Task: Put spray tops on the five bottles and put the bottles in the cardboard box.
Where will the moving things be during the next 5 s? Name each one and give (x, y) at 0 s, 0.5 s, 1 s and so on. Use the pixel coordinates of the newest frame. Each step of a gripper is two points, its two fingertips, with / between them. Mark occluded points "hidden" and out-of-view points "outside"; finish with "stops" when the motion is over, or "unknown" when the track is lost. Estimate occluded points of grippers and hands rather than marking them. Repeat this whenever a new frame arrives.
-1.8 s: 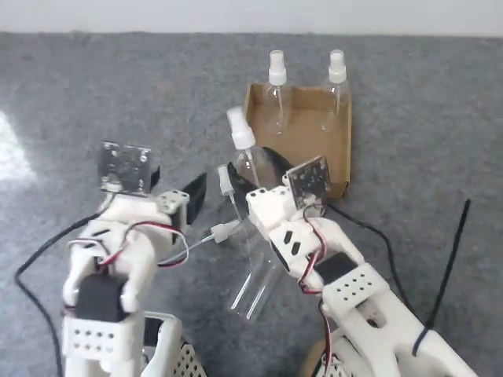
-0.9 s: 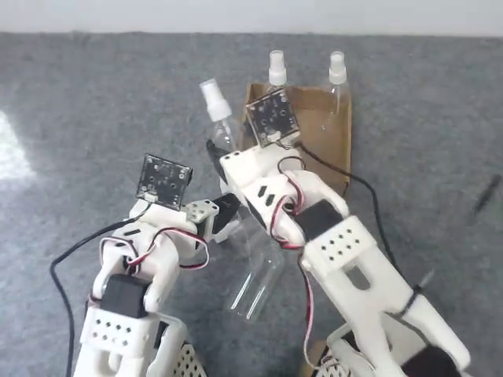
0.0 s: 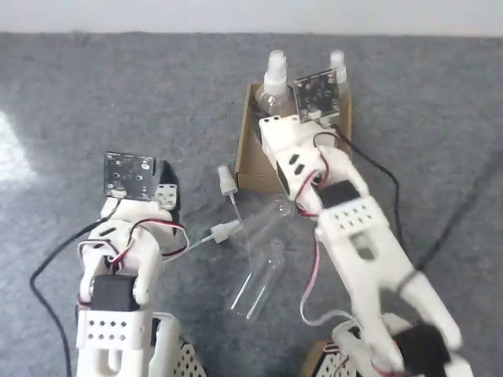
clear bottle with white spray top: (274, 108) (269, 119) (274, 124) (270, 125) (266, 126) (270, 126) (276, 126) stops
right gripper: (253, 102)/(289, 94) (250, 112)/(284, 107) (257, 116)/(289, 110) (253, 118)/(285, 111) (248, 120)/(281, 113) (251, 119)/(289, 113) (255, 118)/(299, 113) (250, 109)/(296, 103) (243, 113)/(288, 107) (242, 182)/(280, 175) (240, 250)/(272, 243)

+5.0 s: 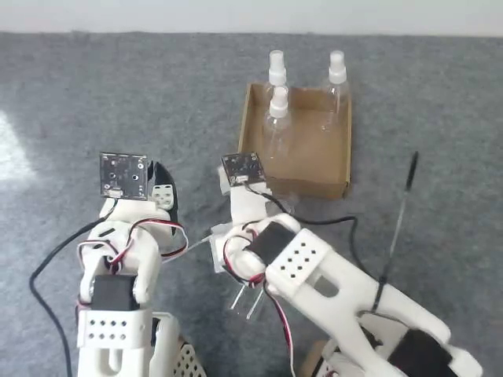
clear plastic bottle: (258, 283) (256, 285) (252, 284) (268, 268) (274, 259) (274, 258) (274, 258) (276, 258) (284, 270) (295, 285) (294, 283)
right gripper: (240, 250)/(272, 243) (244, 262)/(275, 257) (247, 264)/(277, 261) (290, 248)/(318, 243) (332, 225)/(361, 225) (273, 239)/(304, 237) (258, 249)/(290, 246) (265, 251)/(296, 250) (288, 255)/(317, 256) (305, 261)/(332, 263) (297, 249)/(325, 253)

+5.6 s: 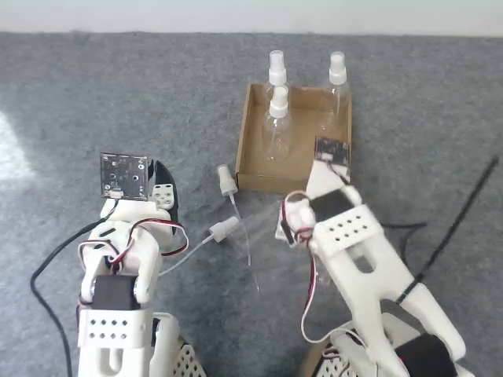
clear plastic bottle: (292, 279) (294, 274) hidden (305, 279) hidden hidden hidden hidden (430, 251) hidden hidden
left gripper: (152, 159)/(157, 160) (152, 159)/(157, 160) (152, 159)/(157, 160) (152, 159)/(157, 160) (152, 159)/(157, 160) (152, 159)/(157, 160) (152, 159)/(157, 160) (152, 159)/(157, 160) (152, 159)/(157, 160) (153, 159)/(159, 160) (163, 161)/(175, 161)
right gripper: (296, 232)/(325, 237) (272, 261)/(302, 255) (259, 293)/(280, 271) (271, 302)/(288, 275) (321, 275)/(342, 257) (376, 255)/(401, 247) (400, 245)/(426, 244) (412, 240)/(438, 246) (414, 241)/(441, 249) (414, 232)/(442, 235) (425, 228)/(452, 223)

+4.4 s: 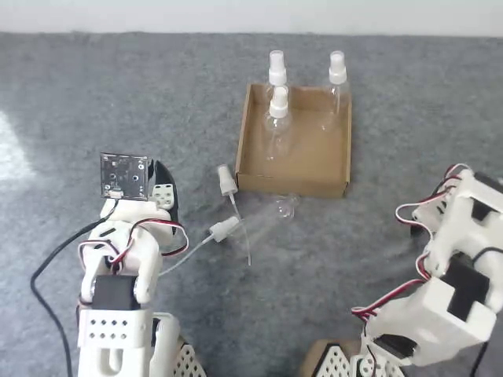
white spray top with tube: (229, 191) (229, 191) (232, 191) (234, 191) (235, 191) (214, 173) (187, 152) (176, 172) (178, 197) (178, 202) (171, 195)
white spray top with tube: (215, 235) (215, 235) (215, 235) (215, 235) (215, 235) (198, 245) (177, 258) (168, 263) stops
left gripper: (152, 159)/(157, 160) (157, 159)/(167, 159) (187, 169)/(207, 170) (211, 177)/(240, 179) (211, 177)/(239, 178) (196, 160)/(220, 161) (178, 139)/(196, 140) (171, 157)/(188, 158) (174, 181)/(193, 183) (175, 186)/(195, 189) (168, 178)/(187, 182)
right gripper: (412, 233)/(439, 238) (424, 226)/(451, 221) (428, 237)/(455, 228) (433, 245)/(458, 233) (434, 246)/(459, 234) (435, 247)/(460, 234) (435, 247)/(460, 234) (435, 246)/(461, 236) (435, 245)/(462, 238) stops

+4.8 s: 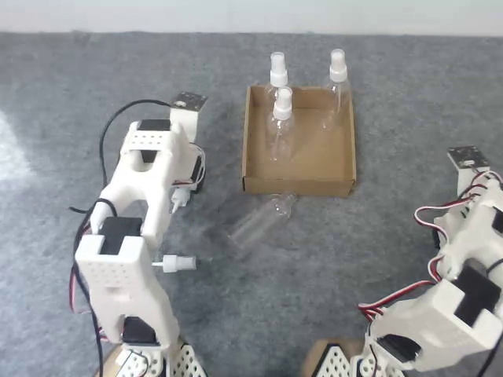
clear plastic bottle: hidden hidden hidden hidden hidden hidden hidden (271, 206) (240, 230) (215, 241) (214, 237)
white spray top with tube: (178, 203) (162, 183) (154, 181) (156, 196) (156, 196) (156, 196) (156, 196) (139, 147) (131, 118) (135, 115) (138, 115)
left gripper: (174, 188)/(194, 192) (159, 165)/(177, 168) (151, 161)/(168, 164) (152, 176)/(169, 179) (152, 176)/(169, 179) (152, 176)/(169, 179) (152, 176)/(169, 179) (119, 113)/(141, 110) (100, 81)/(123, 71) (102, 79)/(124, 67) (106, 80)/(127, 67)
right gripper: (436, 245)/(463, 238) (435, 236)/(461, 228) (435, 230)/(462, 221) (440, 231)/(467, 221) (440, 242)/(466, 231) (435, 251)/(461, 240) (431, 250)/(458, 239) (302, 218)/(330, 200) (215, 228)/(243, 205) (188, 238)/(217, 214) (187, 235)/(216, 211)

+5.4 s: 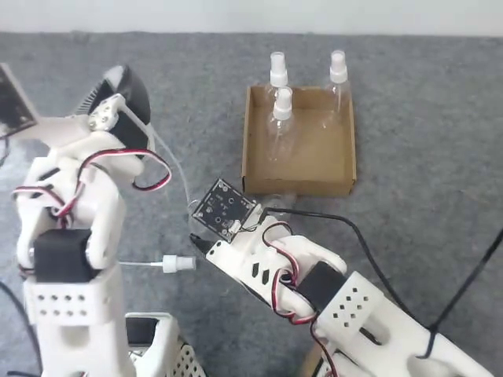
clear plastic bottle: (215, 236) (219, 230) (231, 204) (233, 204) (235, 206) (245, 185) (253, 149) (245, 139) (234, 159) (292, 147) (360, 119)
white spray top with tube: (138, 114) (171, 137) (201, 158) (208, 162) (221, 165) (231, 140) (244, 103) (236, 92) (224, 116) (292, 111) (367, 86)
left gripper: (105, 78)/(127, 65) (148, 103)/(168, 95) (178, 130)/(202, 127) (188, 136)/(211, 133) (202, 143)/(229, 145) (198, 143)/(239, 151) (182, 157)/(228, 166) (175, 168)/(225, 182) (181, 172)/(233, 192) (182, 174)/(235, 191) (184, 177)/(236, 192)
right gripper: (189, 234)/(218, 210) (190, 228)/(222, 204) (202, 202)/(231, 172) (206, 204)/(231, 171) (216, 203)/(241, 171) (226, 183)/(251, 147) (230, 138)/(262, 116) (220, 125)/(257, 110) (208, 148)/(246, 132) (267, 134)/(307, 123) (340, 105)/(379, 102)

